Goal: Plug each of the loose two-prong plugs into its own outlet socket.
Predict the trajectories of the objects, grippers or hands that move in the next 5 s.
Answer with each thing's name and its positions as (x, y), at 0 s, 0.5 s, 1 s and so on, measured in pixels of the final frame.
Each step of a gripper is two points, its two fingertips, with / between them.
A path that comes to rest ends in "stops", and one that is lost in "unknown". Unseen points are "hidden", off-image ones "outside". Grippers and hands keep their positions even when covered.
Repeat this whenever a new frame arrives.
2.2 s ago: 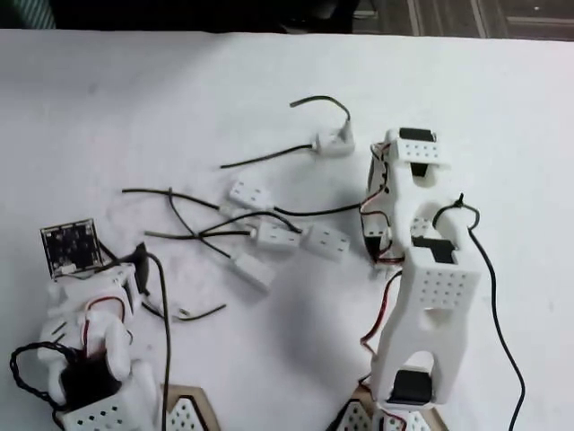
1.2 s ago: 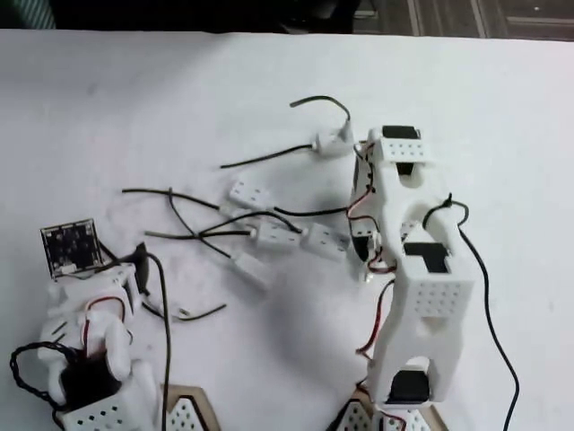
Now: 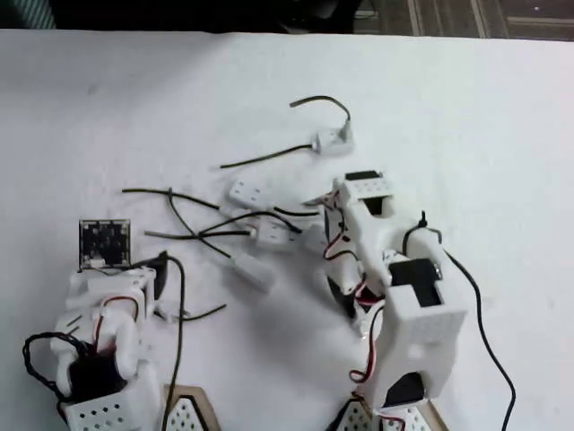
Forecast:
white two-prong plug with black cord: hidden hidden hidden (361, 221) (354, 219) (352, 215) (356, 210) (360, 207) (359, 208) (381, 218) (395, 220)
left gripper: (164, 252)/(123, 253) (168, 252)/(127, 252) (172, 252)/(130, 252) (176, 253)/(135, 251) (181, 258)/(141, 254) (182, 261)/(142, 255) (183, 264)/(143, 256) (183, 265)/(143, 257) (186, 264)/(146, 255) (202, 260)/(161, 249) (248, 250)/(223, 218)
right gripper: (353, 315)/(365, 310) (355, 288)/(367, 283) (356, 261)/(368, 257) (352, 230)/(366, 229) (344, 216)/(363, 218) (342, 213)/(361, 214) (346, 209)/(365, 209) (350, 206)/(367, 207) (349, 208)/(366, 209) (371, 218)/(387, 220) (385, 219)/(400, 222)

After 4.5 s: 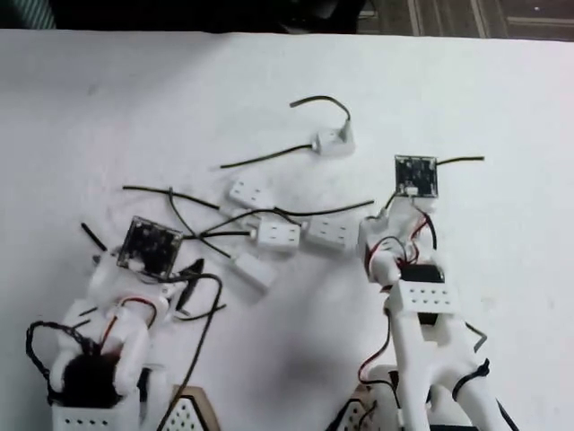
white two-prong plug with black cord: (381, 218) (395, 220) (398, 222) (397, 224) (398, 224) (399, 226) (392, 227) (363, 221) (325, 224) stops
white outlet socket with black cord: (277, 236) (277, 236) (277, 236) (277, 236) (277, 236) hidden hidden (305, 258) stops
white outlet socket with black cord: (326, 233) (326, 233) (326, 233) (326, 232) (327, 228) (328, 221) stops
white outlet socket with black cord: (252, 270) (252, 270) (252, 270) (252, 270) (254, 273) (266, 286) (271, 290) stops
left gripper: (202, 260)/(161, 249) (248, 250)/(223, 218) (265, 260)/(250, 221) (273, 254)/(263, 220) (277, 255)/(269, 224) (297, 269)/(279, 240) (299, 286)/(275, 251) (241, 270)/(216, 236) (212, 280)/(187, 247) stops
right gripper: (371, 218)/(387, 220) (385, 219)/(400, 222) (387, 221)/(403, 225) (387, 223)/(403, 226) (388, 223)/(403, 227) (389, 225)/(404, 228) (382, 226)/(398, 228) (352, 220)/(370, 220) (313, 226)/(331, 222) stops

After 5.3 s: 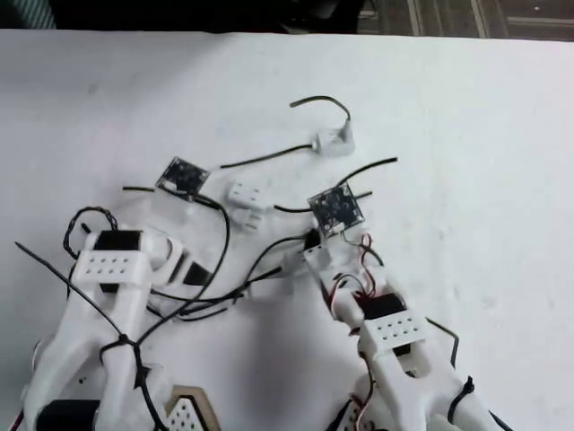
white two-prong plug with black cord: (325, 229) (325, 239) (323, 251) (325, 253) hidden hidden hidden hidden hidden hidden hidden
white outlet socket with plug inserted: (334, 141) (334, 141) (334, 141) (334, 141) (334, 141) (334, 141) (334, 141) (334, 141) (333, 140) (330, 132) (326, 121)
white outlet socket with black cord: (303, 257) (304, 258) (306, 260) (306, 261) (306, 261) (305, 262) (305, 262) (316, 224) (344, 142) (365, 113) (369, 130)
right gripper: (313, 231)/(331, 227) (313, 237)/(330, 236) (315, 249)/(327, 248) (318, 257)/(326, 249) (320, 257)/(328, 248) (320, 257)/(328, 248) (320, 256)/(328, 247) (331, 221)/(338, 210) (361, 146)/(366, 135) (381, 124)/(387, 111) (374, 156)/(387, 138)

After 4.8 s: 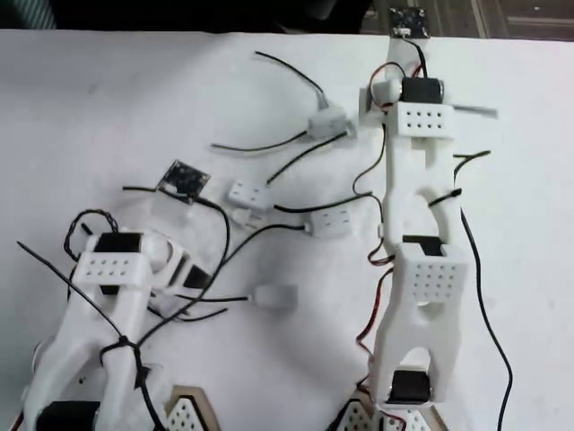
white two-prong plug with black cord: (238, 215) (238, 215) (238, 215) (238, 215) (238, 215) (238, 215) (238, 215) (238, 215) (239, 214) (257, 219) (275, 224)
left gripper: (211, 283)/(187, 250) (211, 283)/(187, 250) (211, 283)/(187, 250) (213, 279)/(189, 246) (218, 272)/(193, 239) (145, 271)/(119, 237) (149, 299)/(126, 267) stops
right gripper: (382, 142)/(391, 126) (362, 178)/(382, 156) (342, 214)/(373, 187) (341, 228)/(376, 203) (352, 229)/(387, 208) (312, 255)/(339, 226) (272, 258)/(288, 225) (231, 245)/(244, 210) (234, 221)/(241, 208) (252, 226)/(259, 213) (270, 230)/(277, 218)

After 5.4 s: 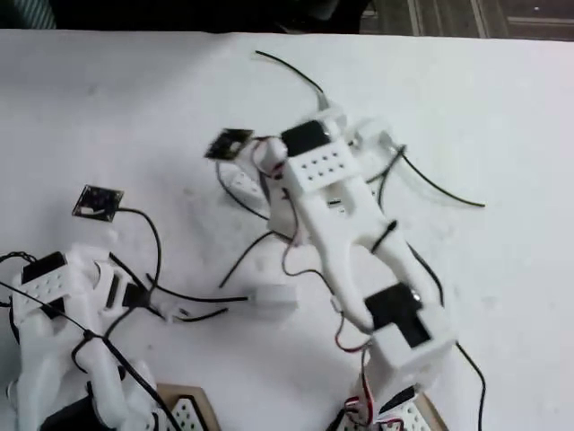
white two-prong plug with black cord: (289, 228) (355, 254) (384, 287) (364, 300) (361, 301) (364, 302) (381, 286) (413, 288) (436, 317) (418, 333) (405, 333)
right gripper: (284, 234)/(291, 222) (350, 260)/(359, 248) (378, 293)/(388, 282) (359, 304)/(370, 295) (356, 306)/(367, 296) (359, 307)/(369, 297) (376, 291)/(386, 280) (407, 293)/(418, 284) (430, 322)/(442, 314) (412, 337)/(424, 329) (399, 339)/(411, 329)

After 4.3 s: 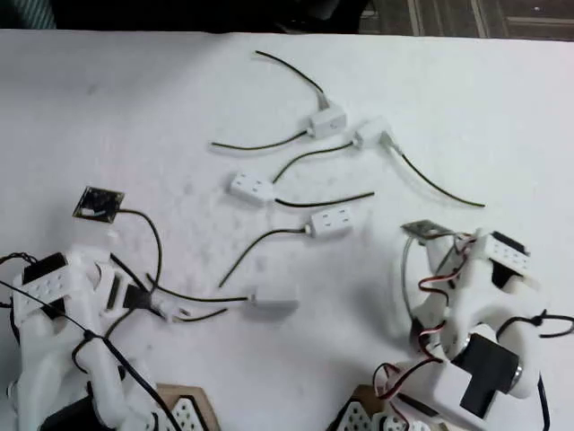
white two-prong plug with black cord: (423, 332) (410, 333) (397, 334) (401, 285) (385, 248) (356, 220) (340, 201) (344, 198) (347, 194) (349, 194) (350, 201)
right gripper: (417, 337)/(430, 329) (404, 338)/(417, 329) (392, 339)/(404, 330) (395, 289)/(408, 281) (377, 250)/(393, 246) (346, 219)/(364, 218) (328, 199)/(348, 200) (332, 195)/(352, 197) (336, 192)/(356, 193) (338, 192)/(357, 193) (338, 200)/(357, 201)

